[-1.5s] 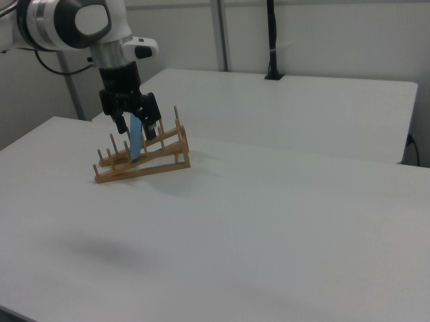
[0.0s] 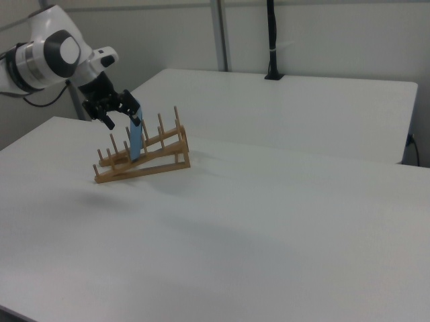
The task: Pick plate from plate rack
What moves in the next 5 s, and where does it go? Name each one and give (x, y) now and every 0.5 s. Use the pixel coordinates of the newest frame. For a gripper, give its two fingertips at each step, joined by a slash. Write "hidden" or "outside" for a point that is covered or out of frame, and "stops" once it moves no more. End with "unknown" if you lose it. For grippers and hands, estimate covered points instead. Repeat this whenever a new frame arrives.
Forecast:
blue plate: (136, 129) (136, 129) (136, 129) (136, 127) (137, 121) (137, 112) (136, 104) (120, 135) (114, 177) (117, 230) (116, 235)
gripper: (137, 124)/(113, 127) (132, 117)/(116, 122) (135, 111)/(125, 116) (136, 115)/(128, 118) (135, 112)/(134, 112) (134, 93)/(133, 93) (140, 94)/(139, 94) (141, 114)/(140, 114) (147, 162)/(145, 162) (152, 213)/(150, 213) (169, 197)/(142, 197)

